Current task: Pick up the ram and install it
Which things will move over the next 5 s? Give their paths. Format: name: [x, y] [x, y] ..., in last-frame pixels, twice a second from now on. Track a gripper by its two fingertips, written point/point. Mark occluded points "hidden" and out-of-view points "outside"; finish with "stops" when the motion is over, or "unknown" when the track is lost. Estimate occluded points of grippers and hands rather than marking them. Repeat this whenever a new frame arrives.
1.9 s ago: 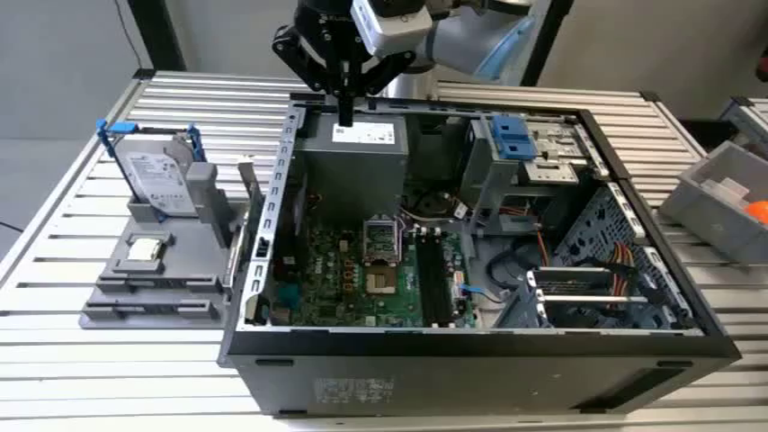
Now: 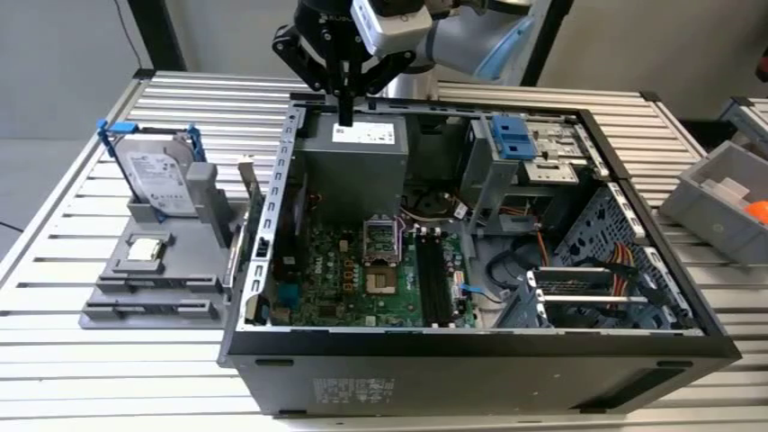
gripper: [347, 121]/[347, 121] [347, 121]/[347, 121] [347, 121]/[347, 121] [347, 121]/[347, 121] [346, 120]/[346, 120] [341, 120]/[341, 120] [336, 120]/[336, 120] [330, 120]/[330, 120] [324, 120]/[324, 120] [318, 119]/[318, 119] [312, 119]/[312, 119]

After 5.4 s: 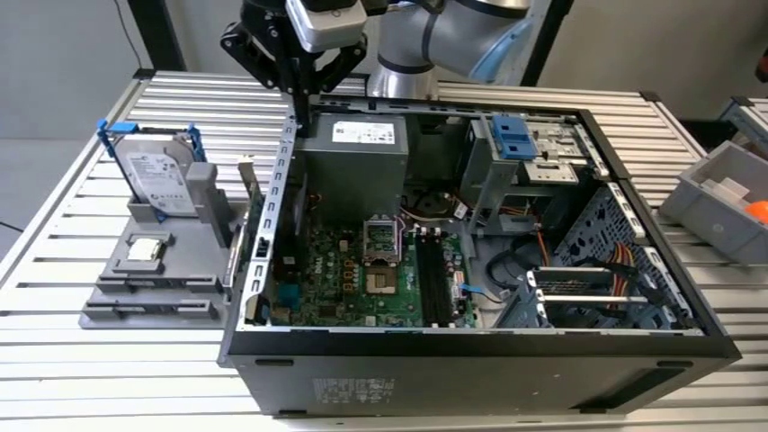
gripper: [307, 119]/[307, 119] [301, 119]/[301, 119] [295, 119]/[295, 119] [289, 118]/[289, 118] [284, 118]/[284, 118] [278, 118]/[278, 118] [272, 118]/[272, 118] [265, 118]/[265, 118] [258, 117]/[258, 117] [251, 117]/[251, 117] [244, 117]/[244, 117]

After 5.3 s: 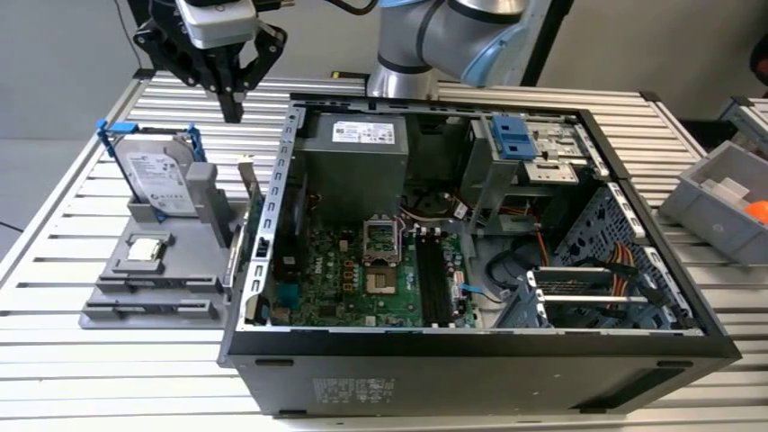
gripper: [240, 117]/[240, 117] [231, 116]/[231, 116] [223, 116]/[223, 116] [215, 116]/[215, 116] [208, 116]/[208, 116] [202, 115]/[202, 115] [195, 115]/[195, 115] [188, 115]/[188, 115] [181, 115]/[181, 115] [173, 114]/[173, 114] [167, 114]/[167, 114]

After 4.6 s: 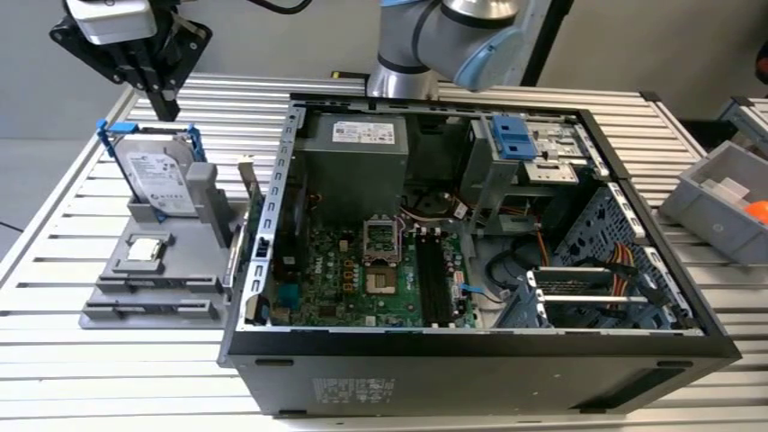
gripper: [172, 114]/[172, 114] [165, 114]/[165, 114] [158, 114]/[158, 114] [151, 114]/[151, 114] [143, 113]/[143, 113] [135, 113]/[135, 113] [127, 113]/[127, 113] [120, 112]/[120, 112] stops

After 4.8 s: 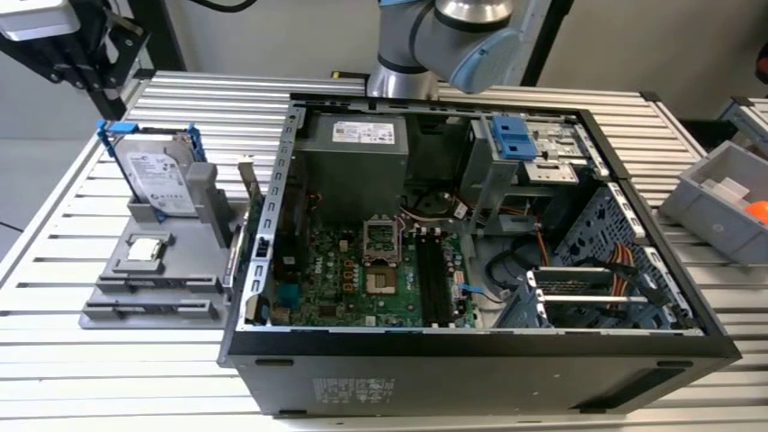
gripper: [116, 113]/[116, 113] [115, 116]/[115, 116] [112, 120]/[112, 120] [109, 124]/[109, 124] [106, 128]/[106, 128] [103, 132]/[103, 132] [100, 138]/[100, 138] [98, 143]/[98, 143] [96, 147]/[96, 147] stops

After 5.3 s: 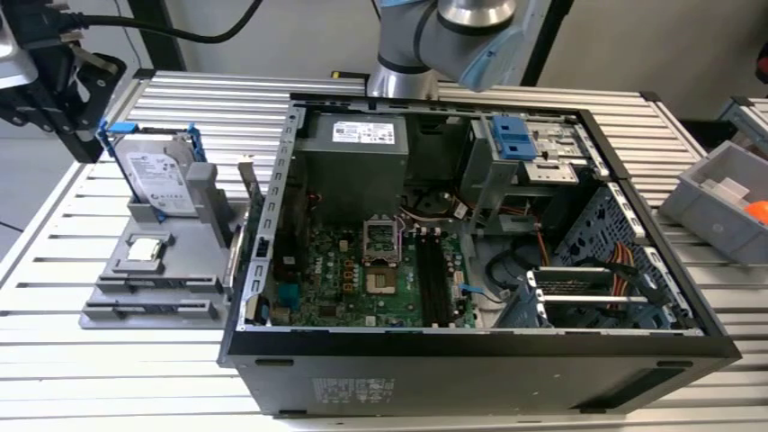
gripper: [92, 155]/[92, 155] [86, 164]/[86, 164] [83, 169]/[83, 169] stops

